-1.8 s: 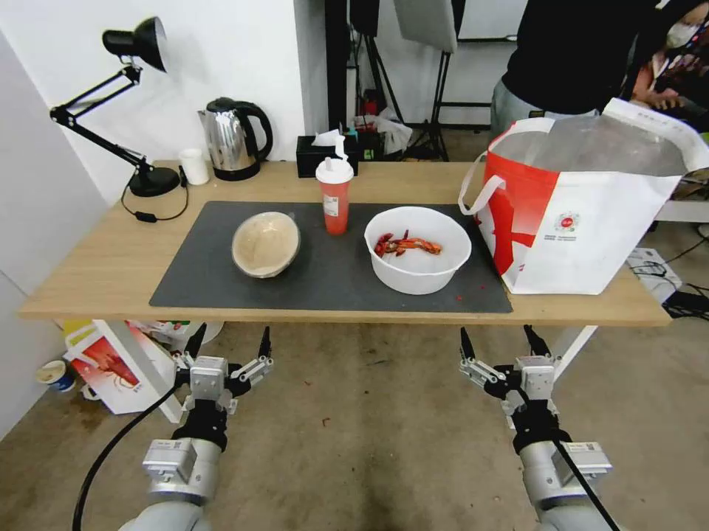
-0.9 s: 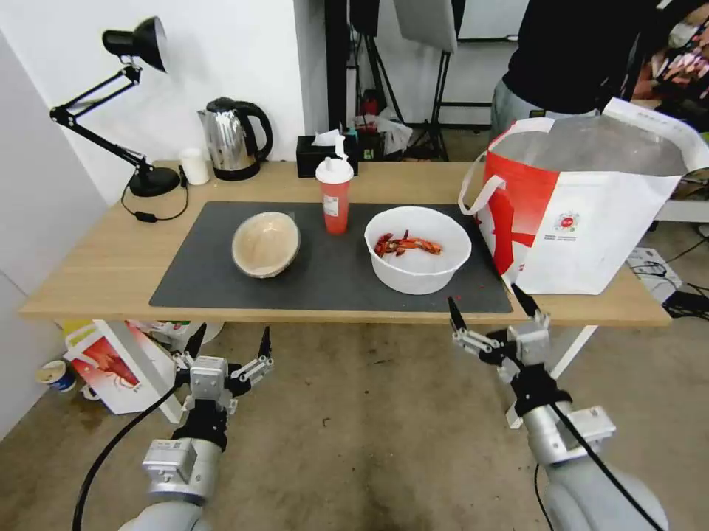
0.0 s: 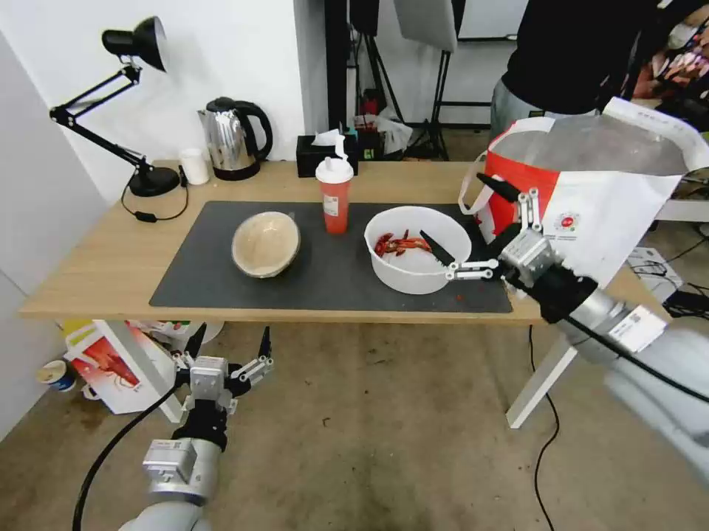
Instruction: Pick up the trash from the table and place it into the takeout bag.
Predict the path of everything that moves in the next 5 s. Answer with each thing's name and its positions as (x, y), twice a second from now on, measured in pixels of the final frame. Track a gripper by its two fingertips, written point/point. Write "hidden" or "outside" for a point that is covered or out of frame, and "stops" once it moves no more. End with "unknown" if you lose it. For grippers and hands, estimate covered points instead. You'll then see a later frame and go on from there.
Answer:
robot's right gripper: (477, 177)/(422, 233) (468, 132)/(423, 210) (465, 156)/(436, 230) (470, 178)/(454, 247) (449, 222)/(443, 289) (436, 241)/(431, 308) (438, 234)/(430, 301) (431, 230)/(417, 293) (425, 233)/(409, 292) (417, 232)/(402, 288) (398, 213)/(380, 265)

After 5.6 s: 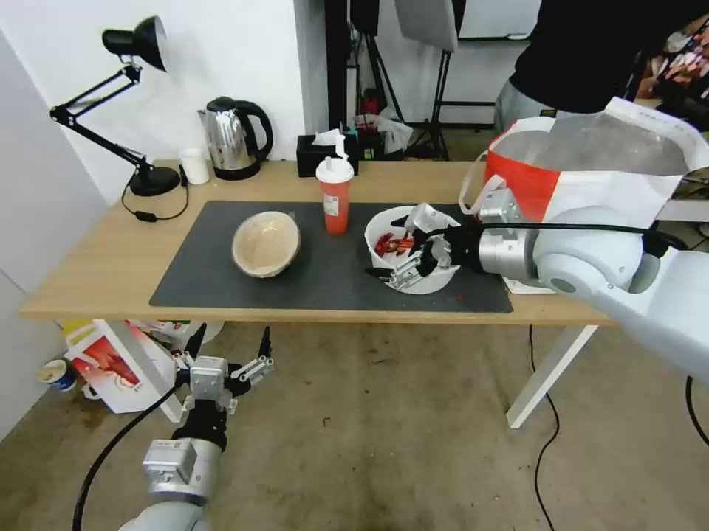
robot's right gripper: (391, 225)/(367, 270) (399, 237)/(373, 279) (398, 242)/(373, 281) (403, 248)/(377, 284) (405, 247)/(380, 283) (406, 247)/(380, 282) (409, 252)/(384, 286) (414, 252)/(389, 285) (416, 254)/(389, 285) stops

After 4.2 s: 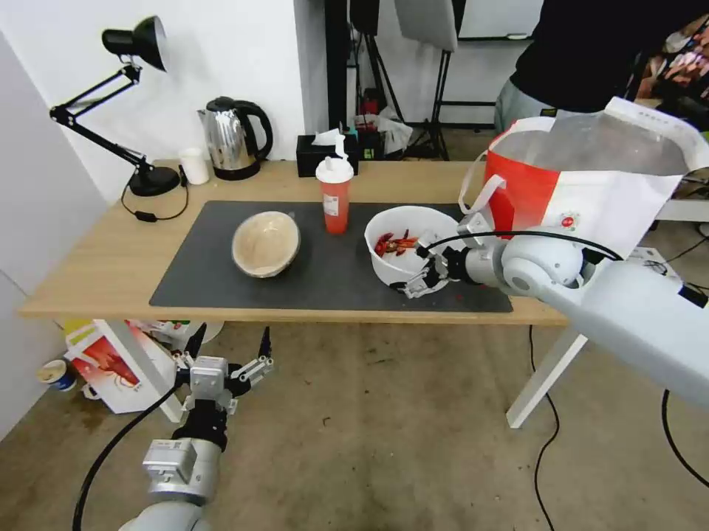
white plastic bowl: (418, 250) (418, 249) (418, 248) (424, 244) (434, 239) (437, 240) (439, 242) (424, 227) (422, 185) (407, 162) (388, 183)
red crayfish shells: (407, 244) (407, 244) (407, 243) (414, 238) (426, 230) (434, 234) (440, 241) hidden hidden hidden hidden
robot's right gripper: (417, 255)/(391, 285) (421, 254)/(395, 285) (419, 257)/(393, 288) (414, 261)/(395, 284) (406, 270)/(401, 276) (405, 272)/(404, 272) (401, 264)/(401, 264) (391, 256)/(391, 256) (385, 203)/(385, 203) (362, 195)/(362, 195) (350, 204)/(350, 204)

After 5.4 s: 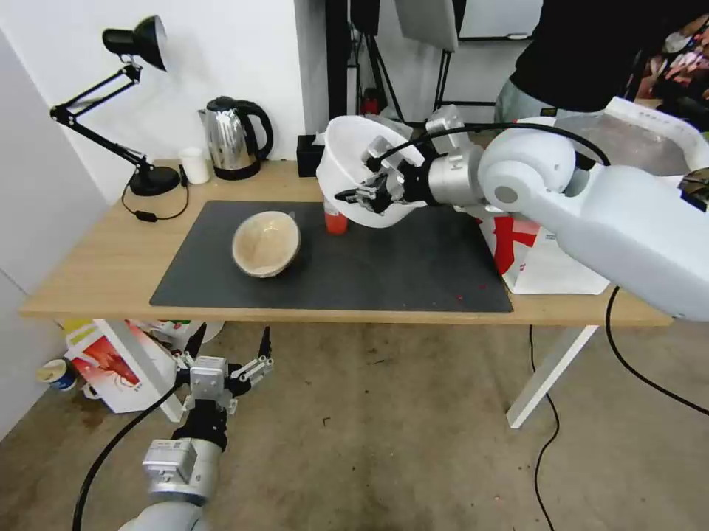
white plastic bowl: (373, 171) (380, 152) (391, 142) (413, 126) (443, 101) (490, 75) (558, 77) (599, 103) (594, 109) (586, 114) (578, 118)
robot's right gripper: (336, 194)/(336, 194) (341, 178)/(341, 178) (351, 168)/(351, 169) (365, 152)/(365, 152) (399, 123)/(399, 123) (447, 90)/(447, 91) (516, 89)/(516, 89) (550, 115)/(550, 115) (544, 121)/(544, 121) (542, 123)/(542, 123) (531, 124)/(531, 124)

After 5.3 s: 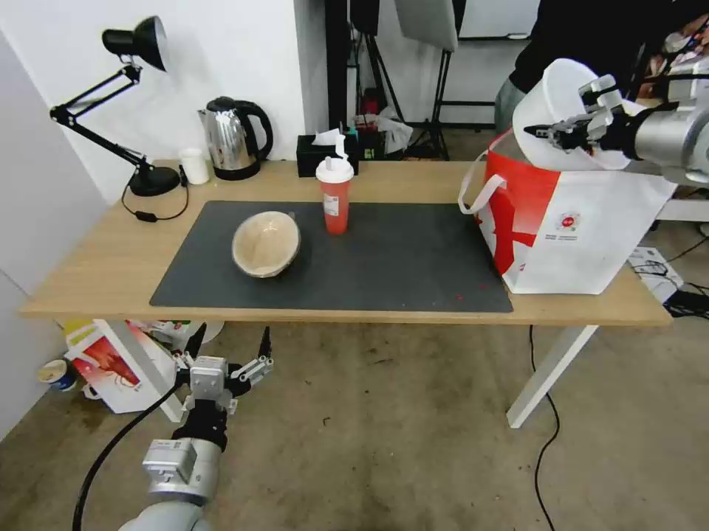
white plastic bowl: (573, 121) (568, 129) (564, 134) (539, 173) (545, 191) stops
robot's right gripper: (527, 128)/(527, 128) (526, 139)/(526, 139) (521, 145)/(520, 145) (532, 133)/(519, 138) (559, 120)/(522, 136) (575, 107)/(529, 125) (598, 40)/(544, 52) (516, 16)/(461, 22) (481, 52)/(420, 45) (525, 113)/(454, 122) (567, 180)/(480, 192)

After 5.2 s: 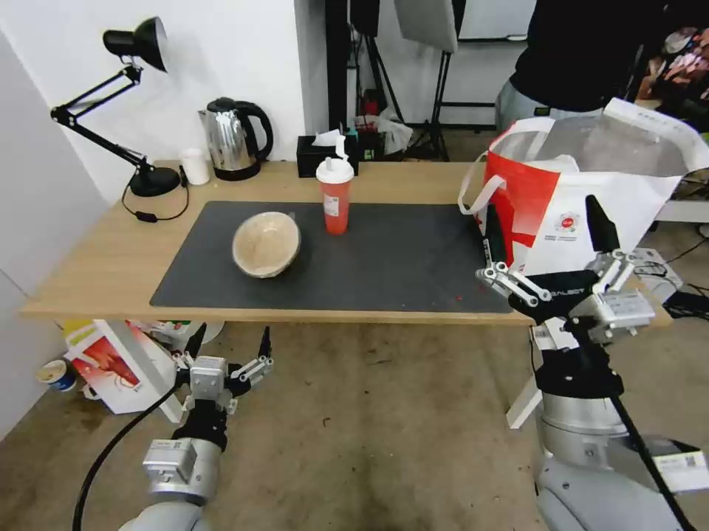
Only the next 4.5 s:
robot's right gripper: (579, 194)/(488, 204) (602, 255)/(512, 247) (581, 301)/(499, 290) (555, 318)/(478, 313) (538, 327)/(464, 327) (539, 330)/(466, 329) (544, 329)/(472, 325) (545, 332)/(472, 325) (464, 268)/(400, 291) (419, 217)/(369, 245)

